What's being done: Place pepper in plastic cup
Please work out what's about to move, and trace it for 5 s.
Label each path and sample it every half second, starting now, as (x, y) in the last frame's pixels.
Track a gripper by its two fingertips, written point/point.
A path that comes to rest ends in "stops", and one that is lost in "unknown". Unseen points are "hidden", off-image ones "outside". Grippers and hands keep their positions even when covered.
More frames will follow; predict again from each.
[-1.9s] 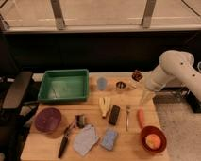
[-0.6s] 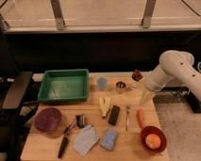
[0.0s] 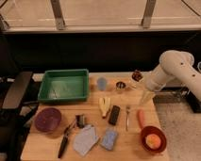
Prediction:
orange-red pepper: (141, 118) (141, 118) (141, 118) (141, 118) (141, 118) (141, 118) (140, 119) (142, 118) (142, 114) (136, 102) (126, 88)
robot's right gripper: (140, 105)/(136, 88) (140, 104)/(140, 87) (136, 105)/(140, 90) (139, 111)/(143, 96) (139, 114)/(144, 100) (138, 116)/(143, 102) (136, 121)/(141, 108) (137, 122)/(141, 113) (139, 116)/(139, 115) (134, 103)/(135, 102) (122, 89)/(122, 88)

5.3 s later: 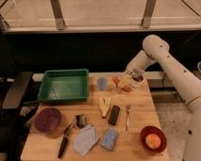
orange-red pepper: (121, 85) (120, 86) (119, 87) (110, 83) (100, 77) (98, 75) (96, 75) (95, 73) (95, 73) (96, 72) (99, 76)
robot's right gripper: (119, 86)/(119, 86) (122, 89)/(122, 88) (118, 89)/(118, 88) (109, 86)/(109, 85) (99, 79)/(100, 78) (97, 77)/(98, 76) (95, 77)/(95, 76) (94, 75)/(95, 74) (94, 75)/(95, 74) (92, 77)/(98, 70) (95, 78)/(103, 69)

